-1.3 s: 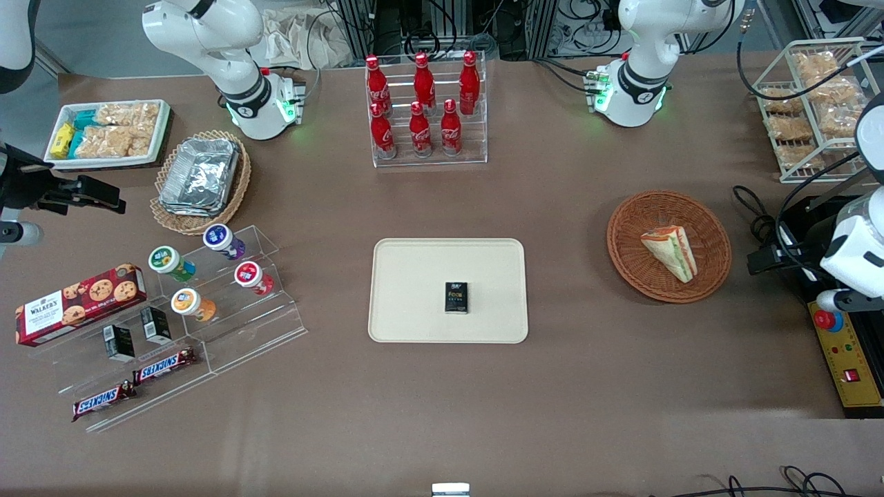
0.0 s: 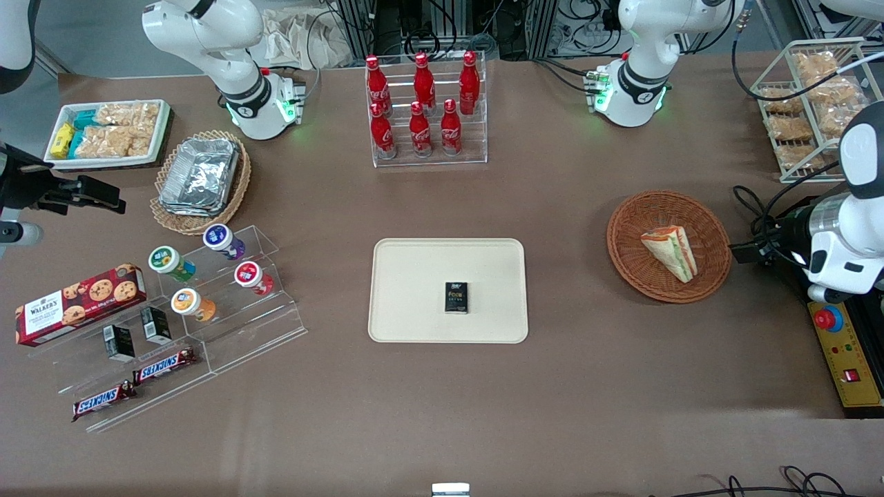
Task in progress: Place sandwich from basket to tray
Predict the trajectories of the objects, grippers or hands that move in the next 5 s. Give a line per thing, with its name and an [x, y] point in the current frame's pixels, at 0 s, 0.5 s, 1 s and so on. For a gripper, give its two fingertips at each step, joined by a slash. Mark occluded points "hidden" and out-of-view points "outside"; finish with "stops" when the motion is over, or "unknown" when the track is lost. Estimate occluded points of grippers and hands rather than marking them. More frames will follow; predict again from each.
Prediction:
wrapped triangular sandwich: [671, 251] [671, 251] [671, 251] [671, 251] [671, 251] [671, 251] [671, 251] [672, 250] [674, 247] [663, 245] [589, 261]
gripper: [735, 251]/[775, 227] [716, 246]/[749, 221] [700, 248]/[728, 222] [684, 251]/[711, 226] [674, 252]/[700, 228] [667, 250]/[691, 227] [662, 249]/[683, 230] [667, 246]/[676, 238] [668, 239]/[674, 235] [658, 232]/[667, 229] [591, 242]/[601, 241]

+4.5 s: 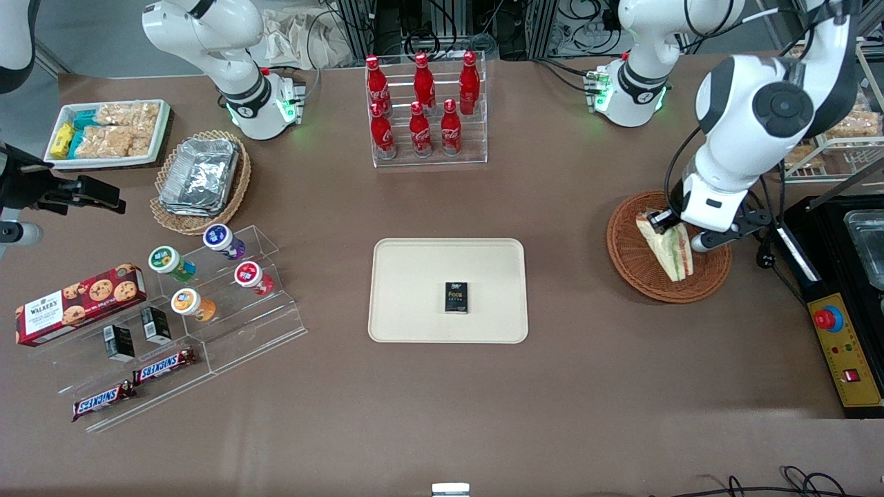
wrapped triangular sandwich: [667, 244] [593, 260] [540, 277] [517, 286] [510, 288] stops
gripper: [659, 232]/[667, 229] [597, 242]/[607, 240] [529, 260]/[539, 260] [506, 272]/[515, 272] [503, 273]/[512, 273] [502, 276]/[510, 276] [490, 275]/[522, 274] [491, 277]/[528, 276] [505, 278]/[545, 272] [578, 285]/[624, 278] [623, 283]/[673, 279]

